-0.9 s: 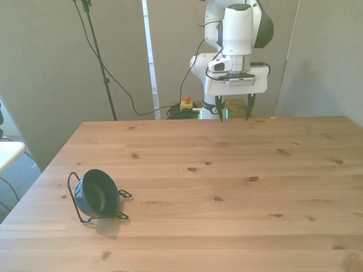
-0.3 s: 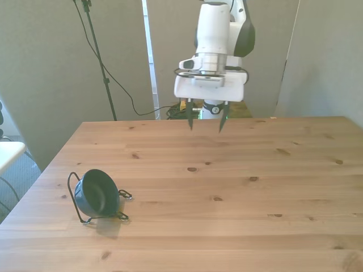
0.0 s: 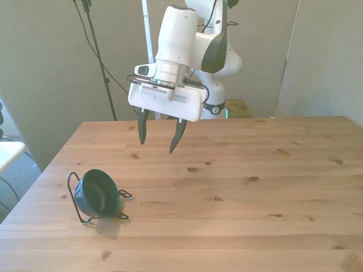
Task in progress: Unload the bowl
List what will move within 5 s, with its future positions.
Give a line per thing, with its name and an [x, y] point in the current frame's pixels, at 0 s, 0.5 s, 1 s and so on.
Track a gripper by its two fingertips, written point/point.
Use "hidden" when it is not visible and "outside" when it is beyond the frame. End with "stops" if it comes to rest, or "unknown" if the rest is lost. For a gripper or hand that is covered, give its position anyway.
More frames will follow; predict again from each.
dark teal bowl: [97, 193] [97, 193] [97, 193] [97, 193] [97, 193] [97, 193] [98, 190] [115, 177] [155, 164] [195, 152] [187, 178]
gripper: [153, 136]/[179, 143] [114, 148]/[135, 163] [92, 163]/[110, 182] [86, 163]/[104, 182] [85, 167]/[100, 184] [88, 171]/[95, 178] [93, 173]/[93, 173] [104, 159]/[104, 159] [160, 144]/[160, 144] [177, 153]/[177, 152] [169, 173]/[169, 173]

